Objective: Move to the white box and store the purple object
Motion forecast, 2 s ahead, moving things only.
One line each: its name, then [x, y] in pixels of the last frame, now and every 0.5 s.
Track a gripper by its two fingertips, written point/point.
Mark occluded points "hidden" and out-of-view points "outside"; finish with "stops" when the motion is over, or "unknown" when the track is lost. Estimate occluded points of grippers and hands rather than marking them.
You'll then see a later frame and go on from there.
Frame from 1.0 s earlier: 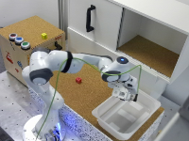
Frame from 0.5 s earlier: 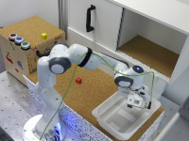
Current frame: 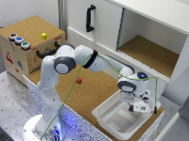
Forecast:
gripper: [136, 107]/[132, 106] [136, 107]/[132, 106] [140, 102]/[128, 99] [132, 93]/[121, 90] [125, 90]/[114, 87]

